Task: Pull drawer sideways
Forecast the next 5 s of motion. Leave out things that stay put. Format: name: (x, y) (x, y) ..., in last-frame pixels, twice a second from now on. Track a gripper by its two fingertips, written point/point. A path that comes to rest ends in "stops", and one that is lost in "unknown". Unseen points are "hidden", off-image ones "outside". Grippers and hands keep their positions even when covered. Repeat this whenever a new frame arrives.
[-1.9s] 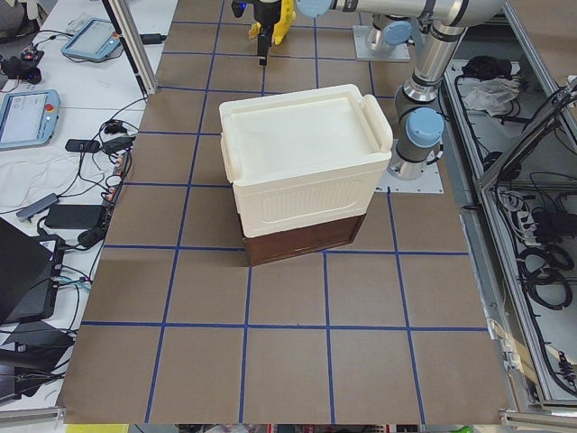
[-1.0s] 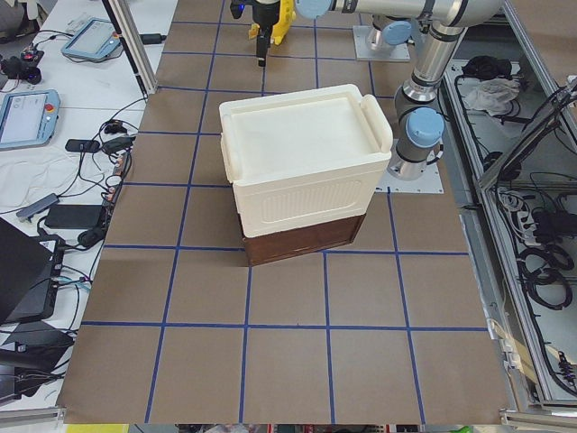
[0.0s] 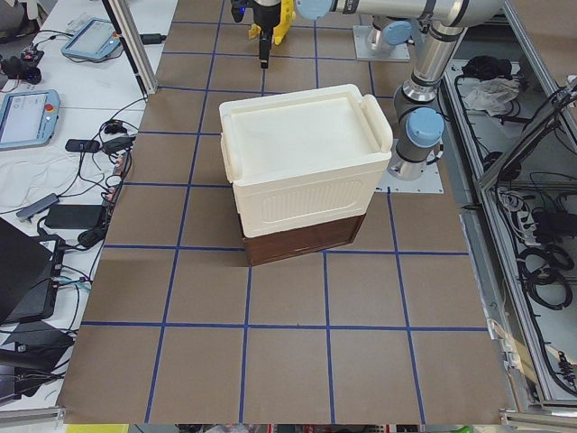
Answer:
black two-finger gripper: (264, 69)/(264, 65) (263, 72)/(263, 67) (262, 83)/(262, 78) (261, 94)/(261, 90) (265, 111)/(265, 105) (269, 128)/(269, 120) (267, 135)/(266, 127) (264, 142)/(263, 134) (263, 147)/(262, 139) (265, 149)/(264, 141) (266, 151)/(265, 143)

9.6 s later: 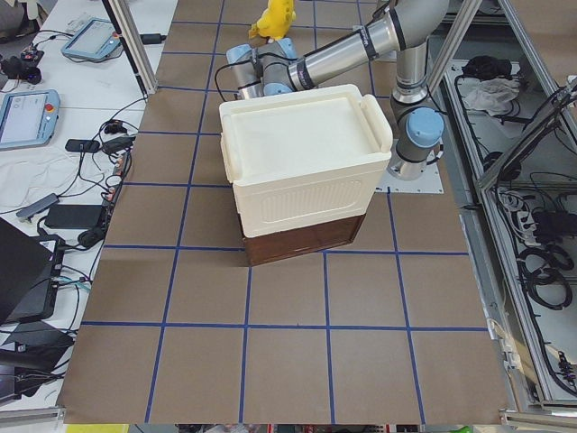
black two-finger gripper: (266, 148)/(265, 144) (264, 146)/(263, 142) (263, 143)/(262, 139) (262, 141)/(261, 138) (262, 140)/(261, 136) (261, 138)/(261, 134) (261, 137)/(261, 133) (260, 134)/(259, 130) (259, 131)/(258, 127) stops

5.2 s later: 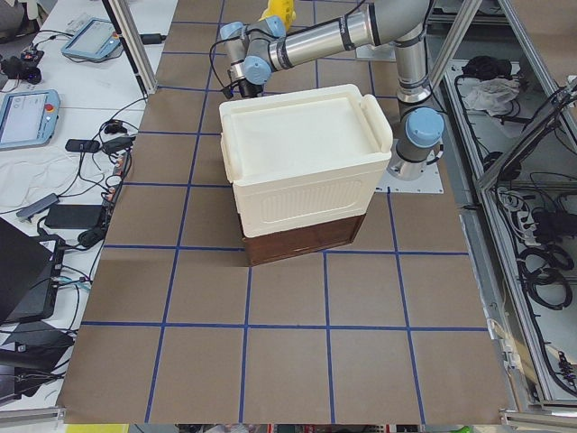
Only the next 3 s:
black two-finger gripper: (259, 127)/(258, 123) (259, 123)/(258, 118) (259, 119)/(259, 114) (261, 104)/(260, 98) (263, 77)/(263, 73) (262, 71)/(262, 67) (261, 68)/(261, 64)

